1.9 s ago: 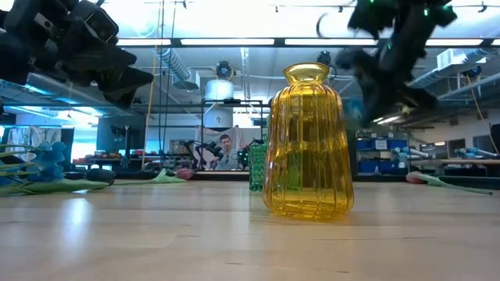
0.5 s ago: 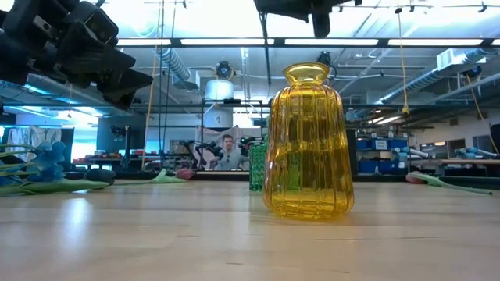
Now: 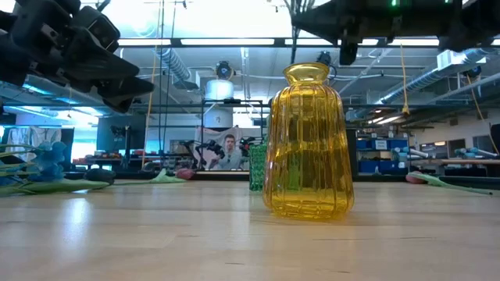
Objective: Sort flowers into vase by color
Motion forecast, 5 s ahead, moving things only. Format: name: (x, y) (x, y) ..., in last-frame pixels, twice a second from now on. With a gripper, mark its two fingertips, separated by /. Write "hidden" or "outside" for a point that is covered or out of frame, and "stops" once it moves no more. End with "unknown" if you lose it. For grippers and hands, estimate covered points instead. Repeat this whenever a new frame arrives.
blue flower bunch: (297, 20) (297, 23) (286, 39) (278, 45) (279, 50) (279, 56) (284, 61) (290, 63) (293, 65) stops
green glass vase: (267, 164) (267, 164) (267, 164) (264, 164) (266, 164) (267, 164) (264, 164) (255, 164) (249, 165) stops
robot's left gripper: (152, 88)/(137, 72) (153, 88)/(138, 73) (155, 89)/(142, 76) (155, 90)/(142, 76) (155, 90)/(142, 76) (155, 90)/(142, 76) (155, 90)/(142, 76) (155, 90)/(142, 76) (156, 90)/(144, 76) (158, 85)/(146, 70) (160, 88)/(154, 66)
robot's right gripper: (295, 21)/(296, 22) (295, 33)/(295, 34) (278, 54)/(278, 55) (273, 62)/(273, 62) (272, 76)/(273, 77) (272, 74)/(273, 80) (273, 85)/(275, 95) (277, 100)/(279, 113) (306, 110)/(306, 122) (347, 118)/(349, 136) (360, 91)/(376, 123)

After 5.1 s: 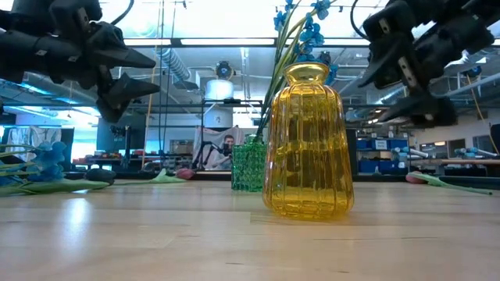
black tulip: (58, 185) (58, 185) (58, 185) (58, 185) (58, 185) (58, 185) (58, 185) (58, 185) (58, 185) (60, 185) (75, 171)
robot's left gripper: (159, 89)/(154, 65) (156, 92)/(158, 63) (155, 84)/(159, 54) (155, 83)/(158, 53) (144, 52)/(146, 17) (101, 96)/(115, 73) (70, 135)/(86, 122) (63, 158)/(80, 152) (82, 177)/(99, 176) (68, 190)/(82, 192) (100, 174)/(101, 174)
robot's right gripper: (361, 84)/(381, 118) (385, 35)/(418, 72) outside/(436, 39) (398, 1)/(430, 43) (398, 0)/(430, 43) (389, 7)/(415, 50) (385, 10)/(410, 53) (382, 12)/(406, 54) (382, 11)/(406, 54) (376, 16)/(401, 57) (374, 18)/(396, 59)

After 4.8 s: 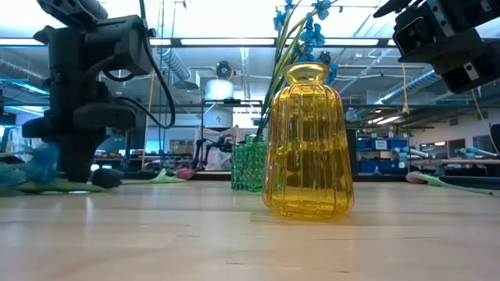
black tulip: (64, 184) (91, 152) (118, 120) (147, 91) (187, 73) (227, 55) (243, 66) (257, 78) (256, 84) (258, 97) (261, 108)
blue flower bunch: (25, 169) (54, 172) (83, 176) (106, 178) stops
robot's left gripper: (79, 186)/(80, 186) (150, 140)/(151, 139) (176, 110)/(176, 109) (190, 67)/(191, 67) (213, 26)/(213, 26) (230, 29)/(230, 29) (242, 40)/(242, 40) (257, 45)/(257, 45) (257, 54)/(258, 54) (261, 68)/(261, 68) (266, 81)/(267, 81)
robot's right gripper: (376, 16)/(399, 57) (374, 17)/(396, 59) (374, 16)/(395, 57) (374, 14)/(395, 56) (370, 17)/(390, 58) (366, 20)/(385, 61) (352, 33)/(367, 71) stops

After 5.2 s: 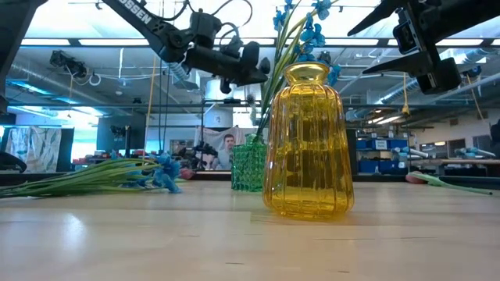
black tulip: (261, 108) (261, 111) (259, 122) stops
robot's left gripper: (267, 79)/(268, 77) (265, 78)/(271, 72) (262, 87)/(273, 79) (267, 82)/(276, 68) (248, 75)/(257, 58) (220, 95)/(228, 78) (182, 115)/(197, 106) (171, 127)/(187, 119) stops
robot's right gripper: (349, 35)/(363, 71) (349, 35)/(363, 71) (349, 35)/(363, 71) (349, 28)/(361, 66) outside/(350, 30) outside/(363, 3) (406, 27)/(422, 39) (443, 90)/(469, 90) (441, 136)/(469, 135) (427, 149)/(453, 151) (430, 167)/(453, 167)

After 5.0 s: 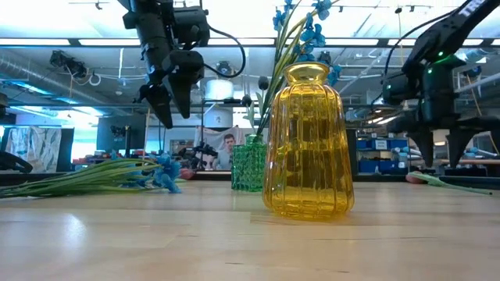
pink tulip: (441, 183) (441, 183) (441, 183) (435, 183) (425, 168) (401, 113) (373, 48) hidden hidden hidden hidden
robot's right gripper: (430, 167)/(453, 167) (438, 185)/(462, 186) (435, 185)/(448, 186) (440, 186)/(441, 186) (424, 170)/(424, 170) (390, 130)/(390, 130) (364, 51)/(364, 51) outside outside outside outside

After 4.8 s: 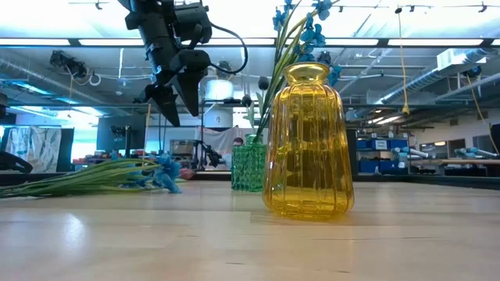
pink tulip: hidden hidden (322, 14) (303, 28) (297, 37) (290, 52) (289, 60) (290, 64) stops
robot's left gripper: (178, 126)/(195, 116) (177, 126)/(195, 117) (177, 126)/(195, 117) (177, 126)/(196, 117) (176, 126)/(195, 118) (176, 126)/(195, 118) (176, 126)/(194, 118) (176, 126)/(194, 118) (176, 126)/(192, 119) (147, 130)/(155, 125) (119, 127)/(129, 122)

